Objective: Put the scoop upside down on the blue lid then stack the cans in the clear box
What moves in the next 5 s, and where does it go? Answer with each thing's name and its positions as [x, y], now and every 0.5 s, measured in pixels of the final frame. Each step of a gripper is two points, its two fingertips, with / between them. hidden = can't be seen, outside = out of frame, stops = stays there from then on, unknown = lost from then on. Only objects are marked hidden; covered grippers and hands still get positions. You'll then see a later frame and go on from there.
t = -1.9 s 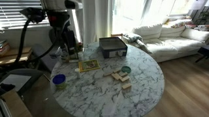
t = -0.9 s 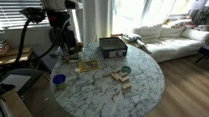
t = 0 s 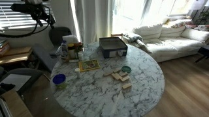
gripper: [54, 29]/[43, 27] [55, 29]/[45, 27] [54, 37]/[44, 33] [57, 46]/[47, 42] [60, 49]/[50, 46] [64, 51]/[55, 49] [64, 51]/[59, 50] [64, 52]/[61, 51] [64, 53]/[61, 52] [62, 53]/[62, 53] [63, 50]/[62, 50]

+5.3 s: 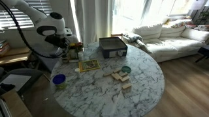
clear plastic scoop: [64, 55] [64, 55] [64, 54] [61, 52] [54, 58] [53, 65] [56, 66] [59, 67] [64, 68] [66, 68] [67, 68]
gripper: [63, 47]/[62, 47] [62, 42]/[62, 42] [58, 44]/[57, 44] [44, 48]/[43, 48] [43, 57]/[43, 57] [50, 65]/[49, 64] [51, 65]/[50, 65] [56, 66]/[56, 66] [61, 67]/[61, 67] [68, 69]/[63, 66] [72, 69]/[64, 65]

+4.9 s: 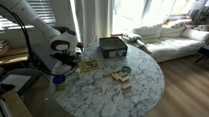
gripper: [72, 69]/[64, 65] [75, 68]/[67, 64] [75, 66]/[67, 62] [75, 65]/[66, 64] [75, 66]/[65, 67] [74, 65]/[65, 69] [73, 64]/[64, 69] [71, 65]/[63, 70] [69, 68]/[65, 71] [70, 65]/[66, 68] [68, 62]/[62, 64]

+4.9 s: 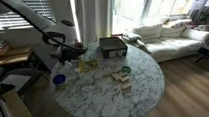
clear plastic scoop: [68, 64] [66, 65] [64, 65] [59, 67] [57, 72] [56, 76] [57, 78] hidden hidden hidden hidden
gripper: [69, 63]/[64, 65] [67, 61]/[62, 63] [66, 61]/[60, 63] [60, 61]/[54, 64] [56, 67]/[50, 71] [56, 72]/[51, 75] [57, 72]/[51, 76] [59, 73]/[53, 76] [64, 73]/[53, 79] [68, 74]/[56, 81] [69, 78]/[58, 85]

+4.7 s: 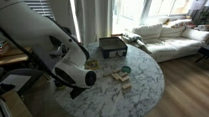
clear plastic scoop: hidden hidden hidden hidden hidden hidden hidden hidden [52, 55] [51, 48] [52, 44]
green can with blue lid: [60, 82] hidden hidden hidden hidden hidden hidden hidden [57, 59] [57, 53] [57, 50]
gripper: [69, 76]/[58, 83] [69, 79]/[58, 86] [67, 80]/[56, 86] [67, 81]/[55, 87] [67, 80]/[56, 85] [67, 79]/[57, 83] [69, 73]/[59, 77] [66, 65]/[57, 70] [62, 55]/[54, 60] [62, 52]/[52, 55] [62, 48]/[53, 51]

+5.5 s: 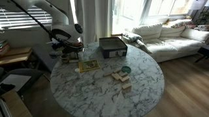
clear plastic scoop: [54, 41] [54, 41] [54, 41] [56, 42] [59, 44] [59, 46] [60, 47] [61, 49] stops
green can with blue lid: [58, 47] [58, 47] [59, 48] [61, 48] [63, 50] [64, 53] [64, 54] [65, 55] stops
gripper: [63, 47]/[54, 49] [63, 47]/[54, 49] [63, 47]/[55, 49] [64, 48]/[56, 50] [67, 49]/[59, 52] [67, 50]/[59, 53] [67, 50]/[59, 53] [68, 50]/[59, 53] [68, 51]/[59, 53] [70, 51]/[61, 53] [71, 51]/[62, 53]

